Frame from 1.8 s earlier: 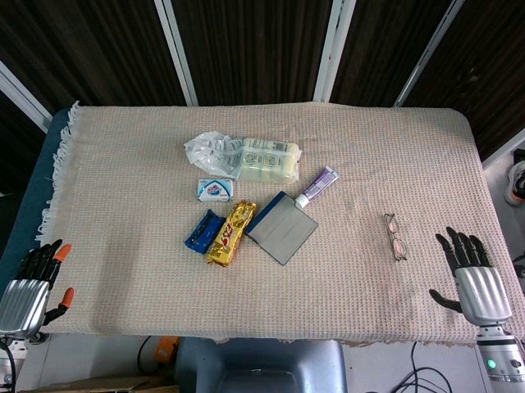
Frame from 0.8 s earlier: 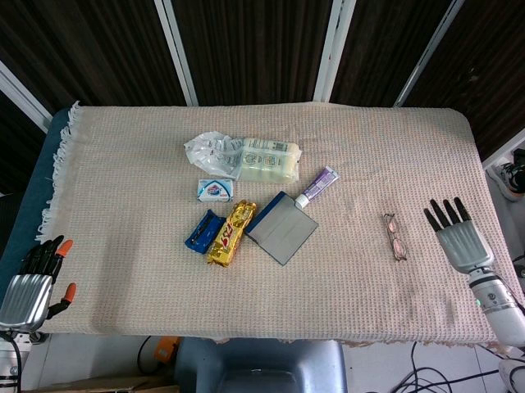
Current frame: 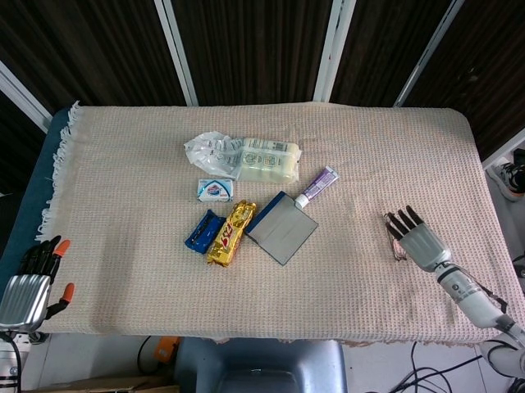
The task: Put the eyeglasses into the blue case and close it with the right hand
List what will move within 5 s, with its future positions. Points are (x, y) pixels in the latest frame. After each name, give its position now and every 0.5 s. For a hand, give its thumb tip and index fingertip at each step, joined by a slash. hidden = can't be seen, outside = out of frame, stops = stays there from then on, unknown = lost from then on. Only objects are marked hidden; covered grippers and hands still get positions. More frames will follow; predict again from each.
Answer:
thin-framed eyeglasses: (395, 237) (395, 237) (395, 235) (392, 232) (390, 227) (389, 223) (389, 222) (390, 224) (390, 227) (391, 228) (381, 229)
right robot hand: (405, 246)/(386, 223) (396, 247)/(376, 227) (390, 244)/(369, 227) (382, 241)/(356, 225) (374, 233)/(346, 213) (378, 227)/(359, 209) (383, 225)/(374, 213) (384, 225)/(379, 217) (386, 227)/(380, 219) (387, 228)/(382, 220) (376, 228)/(369, 220)

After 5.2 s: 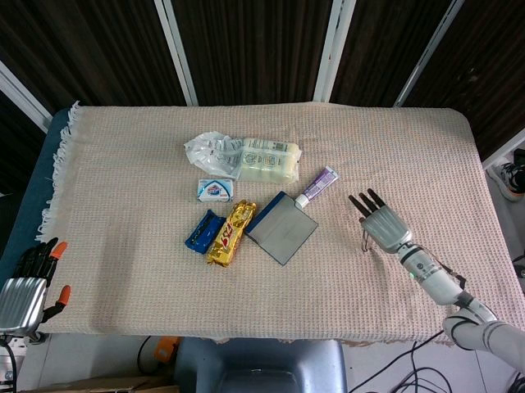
thin-framed eyeglasses: (374, 230) (323, 227) (288, 232) (277, 228) (275, 227) (277, 226) (275, 226) (274, 227) (276, 229) stops
blue folding glasses case: (281, 228) (281, 228) (281, 228) (281, 228) (281, 228) (281, 228) (281, 228) (283, 230) (287, 236) stops
left robot hand: (67, 287)/(66, 242) (66, 287)/(63, 242) (64, 287)/(61, 243) stops
right robot hand: (368, 228)/(361, 220) (320, 224)/(313, 215) (285, 228)/(278, 221) (275, 224)/(268, 215) (273, 224)/(266, 217) (275, 224)/(264, 205) (272, 224)/(262, 206) (268, 223)/(257, 209) (267, 223)/(255, 211) (270, 225)/(257, 212) (287, 232)/(274, 215)

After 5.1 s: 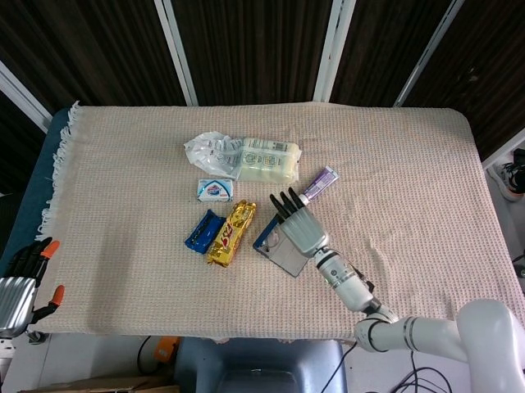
thin-framed eyeglasses: (278, 230) (278, 230) (278, 230) (276, 229) (276, 229) (274, 227) (269, 225) (265, 223) (263, 223) (270, 228) (298, 252)
blue folding glasses case: (289, 238) (289, 238) (289, 238) (287, 238) (286, 237) (285, 236) (279, 233) (273, 229) (270, 227) (278, 233) (305, 258)
right robot hand: (290, 233)/(277, 216) (310, 247)/(299, 234) (312, 250)/(301, 239) (309, 249)/(298, 238) (308, 248)/(297, 236) (307, 247)/(296, 235) (302, 244)/(291, 231) (294, 240)/(283, 227) (287, 237)/(276, 223) (296, 244)/(285, 232) (322, 271)/(311, 259)

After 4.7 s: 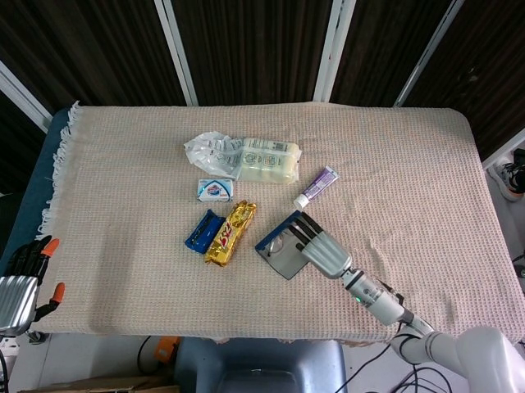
thin-framed eyeglasses: (283, 238) (308, 261) (300, 255) (296, 250) hidden hidden hidden hidden hidden hidden hidden
blue folding glasses case: (291, 244) (315, 267) (304, 256) (297, 247) (295, 243) stops
right robot hand: (308, 256)/(297, 245) (331, 280)/(320, 269) (319, 269)/(302, 240) (310, 258)/(292, 219) (304, 248)/(291, 222) (298, 243)/(287, 223) (297, 243)/(278, 217) (303, 250)/(286, 228) (304, 251)/(286, 232) (304, 251)/(285, 233) (309, 249)/(290, 222)

